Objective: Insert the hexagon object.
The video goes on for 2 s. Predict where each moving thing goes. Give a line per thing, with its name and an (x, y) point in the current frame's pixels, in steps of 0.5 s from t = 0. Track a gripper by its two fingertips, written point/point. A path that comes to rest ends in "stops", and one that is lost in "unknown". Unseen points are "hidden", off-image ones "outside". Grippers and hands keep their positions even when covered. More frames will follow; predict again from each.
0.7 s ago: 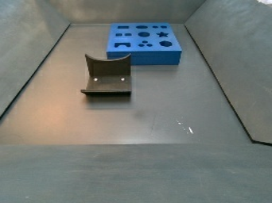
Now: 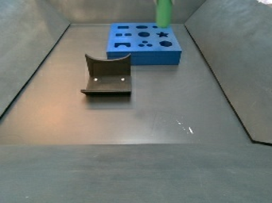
green hexagonal peg: (164, 8) (172, 28) (170, 27) (165, 35) (163, 40)
robot gripper: (156, 4)/(173, 5) (164, 23)/(181, 25) (163, 22)/(179, 24) (158, 31)/(173, 33) (156, 35)/(170, 39)

